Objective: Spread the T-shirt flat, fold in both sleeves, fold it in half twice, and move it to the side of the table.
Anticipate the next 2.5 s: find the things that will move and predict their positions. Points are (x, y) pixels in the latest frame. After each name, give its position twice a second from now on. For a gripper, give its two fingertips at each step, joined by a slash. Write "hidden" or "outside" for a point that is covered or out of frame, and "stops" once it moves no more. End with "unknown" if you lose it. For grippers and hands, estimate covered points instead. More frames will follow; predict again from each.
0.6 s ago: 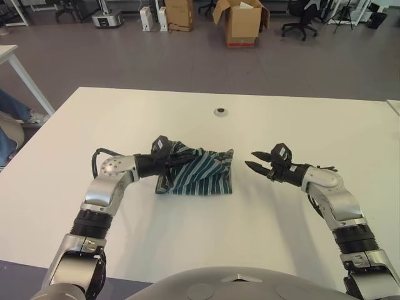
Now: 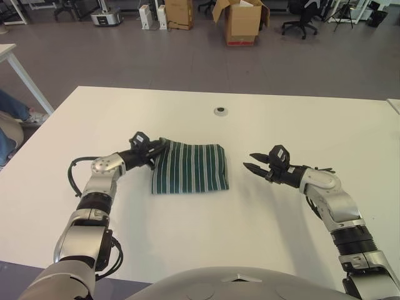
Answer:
green striped T-shirt: (189, 168) (170, 167) (88, 165) (68, 170) (72, 168) (72, 167)
left gripper: (164, 142)/(166, 146) (182, 140)/(184, 148) (113, 136)/(116, 138) (166, 90)/(172, 90) (172, 120)/(178, 120) (175, 130)/(180, 129)
right gripper: (249, 154)/(243, 163) (250, 155)/(243, 163) (262, 143)/(255, 150) (303, 119)/(292, 119) (303, 129)/(300, 128) (294, 133)/(293, 133)

